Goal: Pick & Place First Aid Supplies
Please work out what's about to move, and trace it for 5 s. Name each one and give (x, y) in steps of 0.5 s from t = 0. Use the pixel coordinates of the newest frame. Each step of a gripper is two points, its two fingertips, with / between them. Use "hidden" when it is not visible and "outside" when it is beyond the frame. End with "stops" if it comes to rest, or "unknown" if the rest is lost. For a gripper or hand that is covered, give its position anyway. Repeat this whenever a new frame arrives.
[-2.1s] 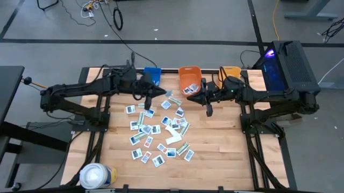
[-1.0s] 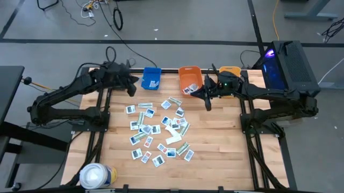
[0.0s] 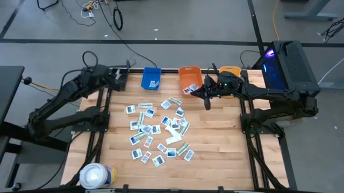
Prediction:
robot's left gripper: (117, 75)/(117, 75) (114, 73)/(114, 73) (118, 76)/(118, 76) (119, 80)/(119, 80) (118, 79)/(118, 79) (118, 79)/(118, 79) (116, 77)/(119, 79) (119, 79)/(123, 82) (125, 84)/(128, 86) (125, 95)/(128, 98) (128, 95)/(131, 97)

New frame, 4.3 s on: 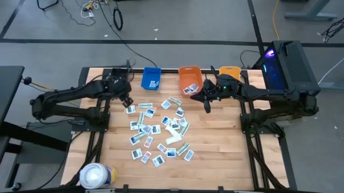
robot's left gripper: (124, 90)/(127, 93) (130, 95)/(132, 98) (133, 99)/(136, 101) (150, 99)/(152, 102) stops
robot's right gripper: (190, 98)/(190, 98) (190, 98)/(190, 98) (190, 98)/(190, 98) (190, 102)/(190, 100) (187, 112)/(186, 106) (188, 114)/(185, 109) (186, 115)/(183, 111) (186, 113)/(183, 109) stops

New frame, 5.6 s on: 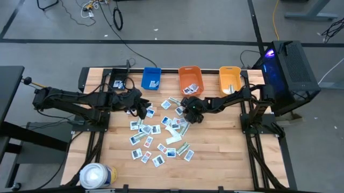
small printed sachet: (180, 111) (179, 110) (176, 106) (175, 98) (181, 90) (187, 83) (192, 77) (191, 82) (190, 87) stops
robot's left gripper: (149, 101)/(152, 104) (149, 101)/(152, 104) (151, 100)/(153, 103) (152, 99)/(153, 102) (149, 96)/(149, 96) (145, 90)/(145, 90) stops
robot's right gripper: (183, 112)/(183, 112) (182, 112)/(182, 112) (178, 109)/(178, 109) (178, 98)/(178, 98) (186, 88)/(186, 88) (188, 83)/(188, 83) (193, 79)/(193, 79) (191, 81)/(192, 80) (183, 85)/(185, 82) (181, 107)/(181, 102) (182, 110)/(182, 105)

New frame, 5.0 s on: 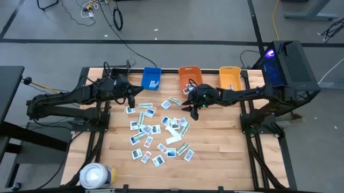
robot's left gripper: (144, 88)/(144, 88) (145, 88)/(145, 89) (152, 100)/(152, 100) stops
robot's right gripper: (182, 110)/(182, 105) (180, 114)/(180, 109) (179, 116)/(179, 111) (181, 121)/(181, 115) (182, 123)/(181, 117) (182, 124)/(181, 118) (183, 124)/(182, 117) (184, 123)/(182, 116) (179, 122)/(177, 115) (182, 124)/(179, 117) (182, 124)/(179, 118)

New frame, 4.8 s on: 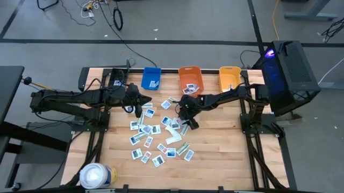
small red and white sachet: (181, 121) (181, 121) (181, 120) (181, 120) (180, 119) (180, 117) (179, 109) (179, 97) (181, 88) (183, 80) (183, 81)
robot's left gripper: (152, 99)/(152, 99) (152, 99)/(152, 99) (152, 99)/(152, 99) (152, 99)/(152, 99) (152, 99)/(152, 99) (152, 99)/(152, 99) (152, 98)/(152, 99) (154, 92)/(154, 92) (152, 77)/(152, 77) (158, 80)/(160, 83) (166, 82)/(168, 85)
robot's right gripper: (182, 124)/(179, 117) (182, 125)/(179, 118) (181, 124)/(179, 119) (181, 123)/(179, 120) (180, 121)/(179, 118) (179, 120)/(178, 116) (177, 111)/(177, 108) (179, 98)/(180, 94) (179, 87)/(180, 83) (181, 82)/(183, 78) (182, 82)/(183, 78)

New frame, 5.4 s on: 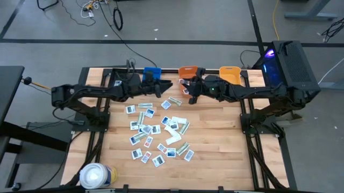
robot's left gripper: (172, 81)/(173, 83) (174, 83)/(176, 88) (176, 79)/(179, 87) (176, 79)/(181, 85) (179, 80)/(184, 86) (180, 80)/(183, 85) (180, 81)/(182, 84) (181, 82)/(182, 83) (181, 83)/(181, 83) (181, 83)/(181, 83) (180, 80)/(180, 80)

